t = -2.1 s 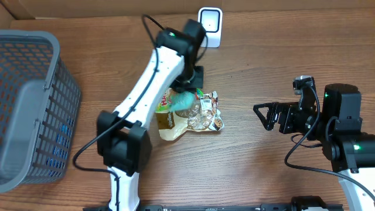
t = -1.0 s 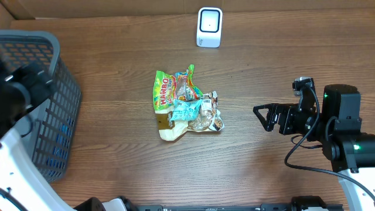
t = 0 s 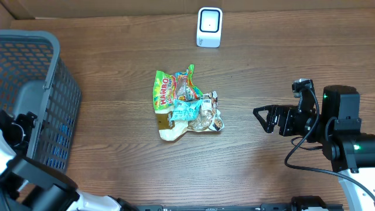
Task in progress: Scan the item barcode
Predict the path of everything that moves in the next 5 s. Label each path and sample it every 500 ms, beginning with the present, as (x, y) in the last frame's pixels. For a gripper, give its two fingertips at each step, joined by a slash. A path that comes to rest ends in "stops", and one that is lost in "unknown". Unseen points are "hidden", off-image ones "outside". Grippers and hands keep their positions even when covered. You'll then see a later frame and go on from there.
dark blue snack wrapper: (59, 144) (55, 147) (52, 147) hidden hidden hidden (107, 72) (171, 90) (176, 97) (179, 103) (179, 103)
robot's left gripper: (34, 146)/(46, 126) (51, 143)/(62, 130) (36, 158)/(47, 142) (40, 156)/(53, 138) (47, 141)/(48, 141) outside (120, 64)/(122, 64) (179, 92)/(186, 92) (178, 91)/(190, 91) (145, 48)/(166, 45) (120, 63)/(142, 58)
robot's right gripper: (254, 112)/(277, 111) (254, 111)/(277, 110) (254, 111)/(277, 110) (254, 111)/(277, 109) (254, 109)/(277, 107) (254, 107)/(277, 105) (254, 105)/(278, 103) (254, 106)/(278, 103) (254, 106)/(277, 104) (249, 100)/(266, 104) (212, 95)/(229, 99)

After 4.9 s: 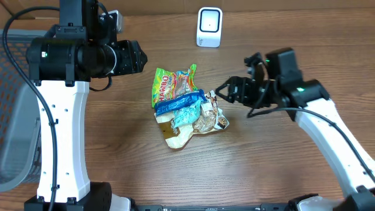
light teal packet: (187, 114) (187, 114) (187, 114) (188, 115) (191, 116) (217, 102) (244, 102) (253, 111) stops
robot's left gripper: (121, 63)/(143, 59) (123, 67)/(146, 62) (129, 72)/(150, 67) (131, 71)/(153, 66) (135, 69)/(157, 66) (172, 70)/(192, 67) (212, 78)/(230, 75) (209, 78)/(229, 76) (208, 78)/(229, 76) (207, 78)/(230, 76) (203, 76)/(225, 74)
robot's right gripper: (215, 93)/(232, 97) (205, 98)/(224, 101) (189, 111)/(205, 113) (195, 113)/(199, 113) (196, 118)/(196, 118) (229, 97)/(229, 97) (251, 102)/(251, 102) (255, 90)/(259, 91) (249, 107)/(249, 107) (247, 112)/(248, 112) (255, 101)/(256, 101)

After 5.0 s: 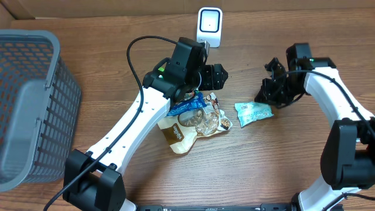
light teal packet: (254, 112) (256, 113) (257, 113) (258, 114) (257, 113) (255, 111) (254, 110) (253, 101) (255, 70) (229, 28) (226, 11)
robot's left gripper: (203, 76)/(225, 74) (201, 76)/(221, 74) (182, 49)/(210, 48) (139, 54)/(172, 48) (135, 53)/(170, 48) stops
robot's right gripper: (255, 101)/(256, 101) (254, 111)/(257, 112) (259, 86)/(268, 88) (270, 101)/(288, 105) (258, 114)/(271, 117) (256, 109)/(266, 112) (259, 107)/(262, 108) (258, 98)/(259, 98) (262, 69)/(263, 69) (237, 29)/(239, 29) outside

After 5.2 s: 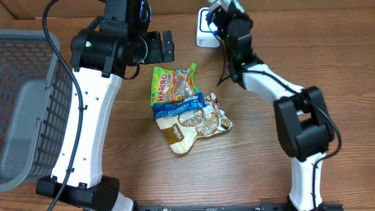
light teal packet: (227, 6) (223, 9) (220, 9) (218, 11) (208, 21) (225, 54) (271, 96) (270, 121) (268, 122) (266, 118) (267, 118)
robot's right gripper: (231, 6)/(231, 6) (224, 8)/(225, 8) (219, 9)/(220, 9) (219, 11)/(219, 10) (212, 25)/(212, 24) (234, 49)/(235, 49) (280, 95)/(281, 95) (278, 121)/(278, 122) (268, 119)/(279, 125) (271, 93)/(284, 98) (254, 119)/(262, 121)

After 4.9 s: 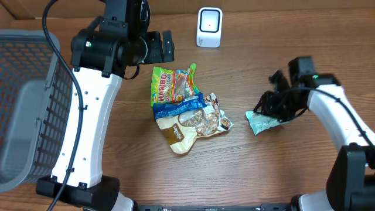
light teal packet: (266, 118) (275, 118) (305, 114) (325, 118) (329, 120) stops
beige and brown snack pouch: (194, 123) (194, 123) (194, 123) (194, 123) (194, 123) (194, 123) (194, 123) (192, 123) (189, 123) (209, 122) (229, 106)
robot's left gripper: (137, 51)/(171, 46) (137, 51)/(171, 46) (137, 51)/(171, 46) (137, 51)/(171, 46) (137, 51)/(171, 46) (137, 51)/(171, 46) (137, 51)/(171, 46) (104, 50)/(141, 41) (87, 58)/(124, 44) (89, 59)/(125, 42) (90, 59)/(125, 42)
robot's right gripper: (254, 114)/(262, 116) (269, 114)/(278, 117) (300, 111)/(308, 117) (321, 112)/(332, 123) (281, 78)/(293, 86) (219, 93)/(232, 95) (223, 97)/(238, 99) (221, 117)/(235, 123) (204, 124)/(213, 129) (229, 123)/(231, 124) (241, 98)/(262, 100)

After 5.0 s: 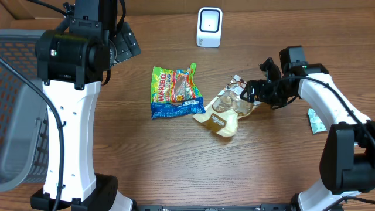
beige and brown snack pouch: (229, 106) (224, 110) (221, 111) (220, 111) (220, 111) (222, 112) (230, 109) (241, 101) (241, 100) (240, 100) (236, 98)
robot's right gripper: (241, 98)/(262, 100) (241, 108)/(259, 122) (223, 113)/(237, 126) (237, 111)/(247, 120) (242, 117)/(249, 123) (229, 116)/(232, 120) (254, 107)/(255, 107) (252, 99)/(267, 106) (243, 101)/(257, 110) (243, 101)/(253, 108) (242, 104)/(242, 104)

